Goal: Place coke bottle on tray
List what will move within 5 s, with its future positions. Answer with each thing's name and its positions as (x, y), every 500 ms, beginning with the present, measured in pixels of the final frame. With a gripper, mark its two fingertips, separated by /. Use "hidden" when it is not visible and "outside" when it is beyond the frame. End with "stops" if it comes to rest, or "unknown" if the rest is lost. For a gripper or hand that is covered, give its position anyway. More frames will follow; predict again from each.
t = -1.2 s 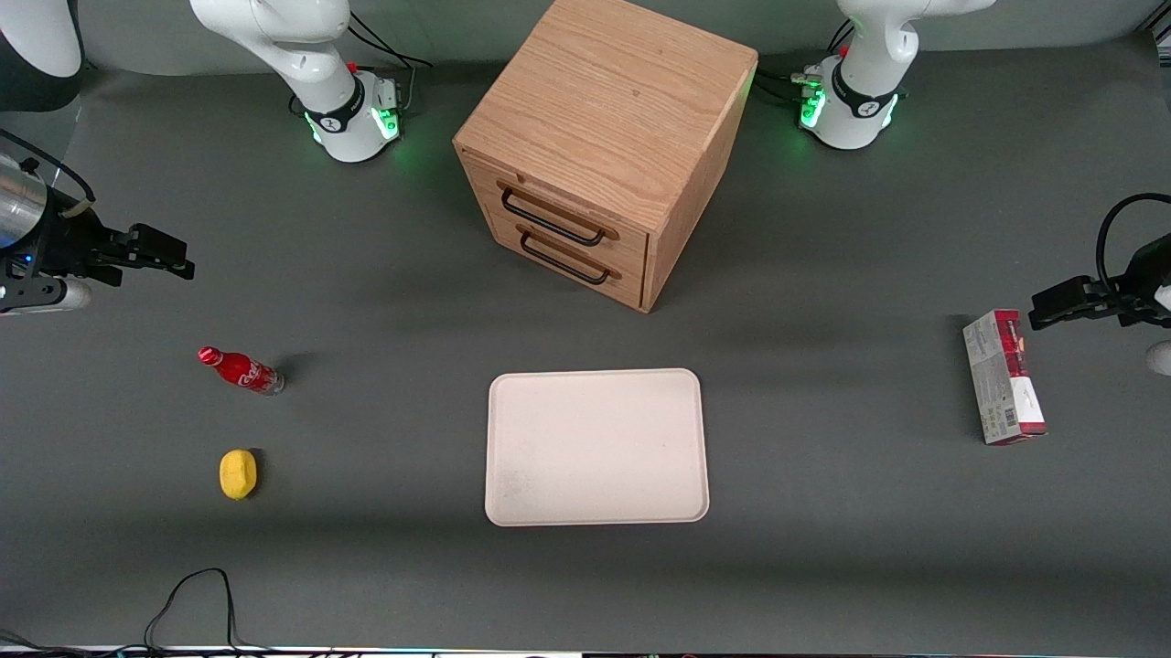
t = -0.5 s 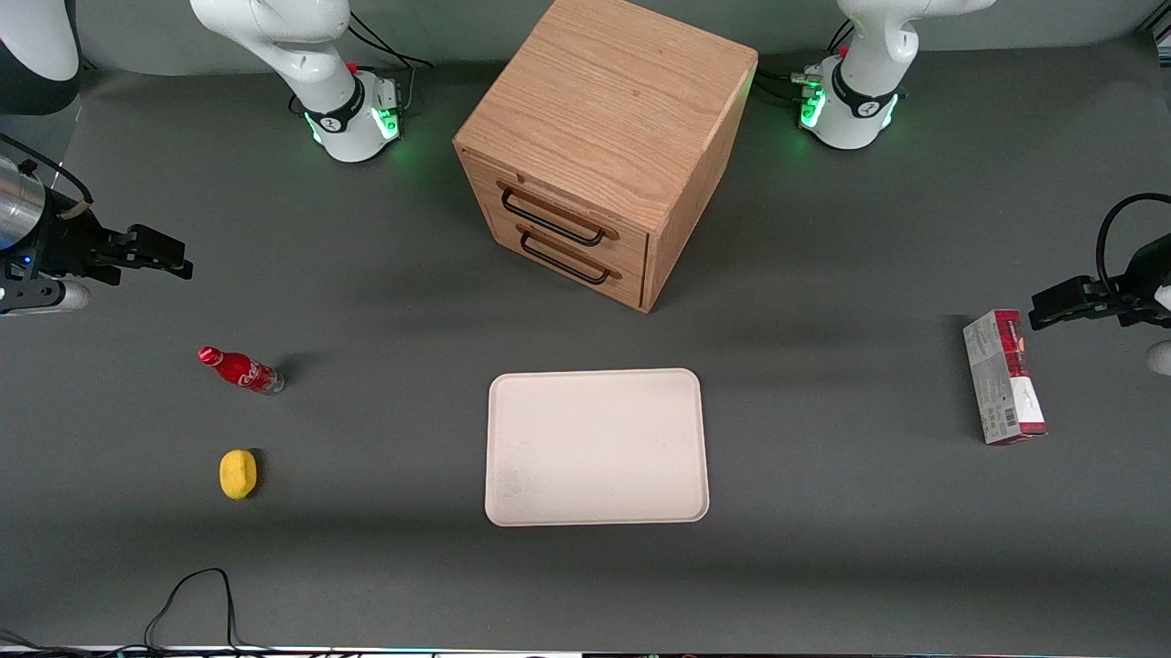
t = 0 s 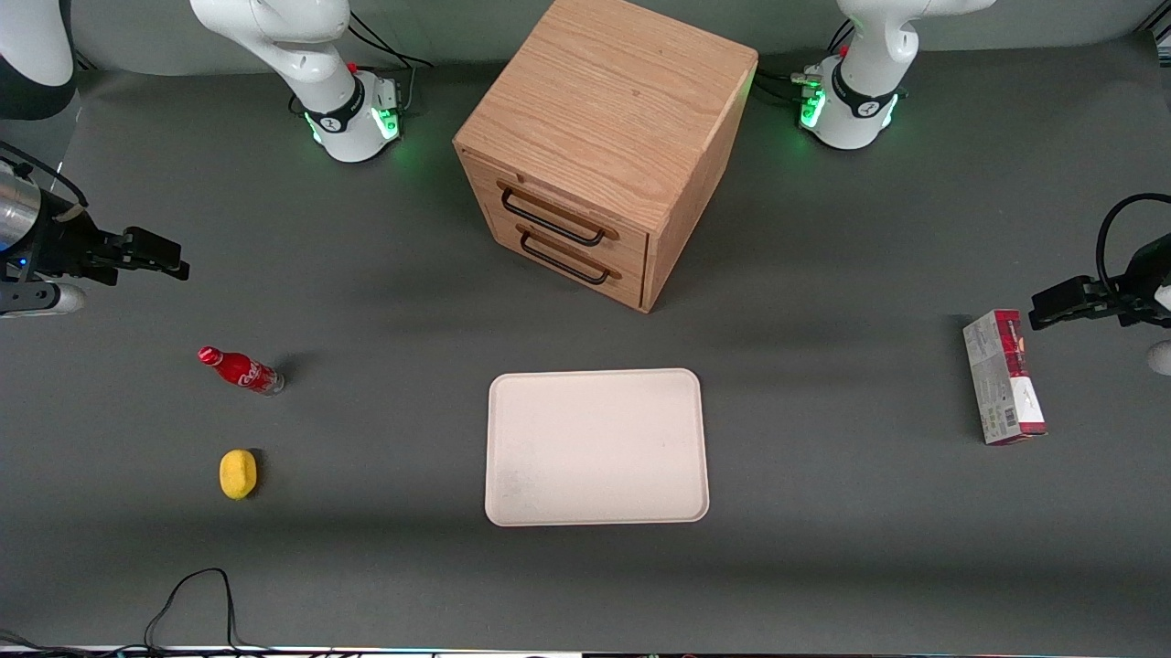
red coke bottle: (243, 373) (243, 373) (243, 373) (243, 373) (243, 373) (243, 373) (243, 373) (243, 373) (243, 373) (208, 365) (190, 364)
gripper: (119, 278)/(184, 274) (35, 257)/(99, 252) (39, 266)/(103, 258) (140, 309)/(194, 302) (187, 345)/(238, 337) (186, 373)/(239, 364) (185, 370)/(237, 362) (182, 364)/(234, 357) (207, 363)/(225, 360) (191, 364)/(209, 362) (104, 340)/(126, 338)

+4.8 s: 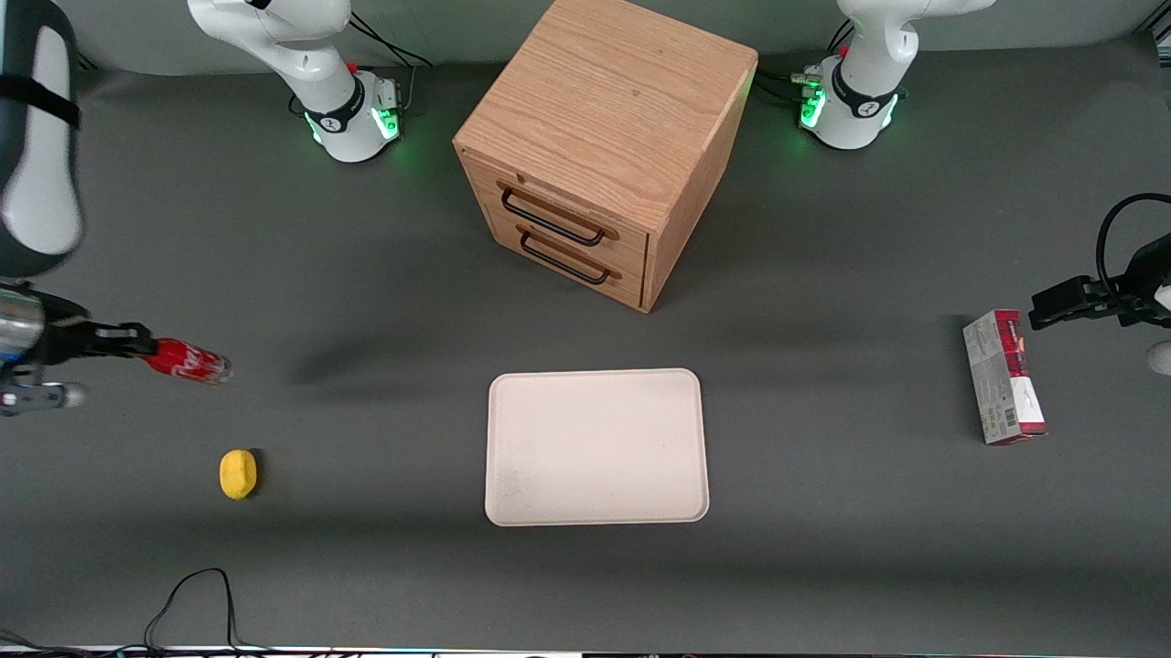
red coke bottle: (185, 360) (195, 369) (375, 430) (474, 457) (496, 475) stops
gripper: (134, 351)/(155, 349) (130, 359)/(152, 357) (329, 420)/(349, 422) (446, 445)/(465, 447) (467, 459)/(485, 461) (462, 460)/(490, 463) (445, 460)/(500, 466) (418, 440)/(476, 446) (291, 377)/(354, 374) (171, 299)/(236, 292) (173, 290)/(235, 279)

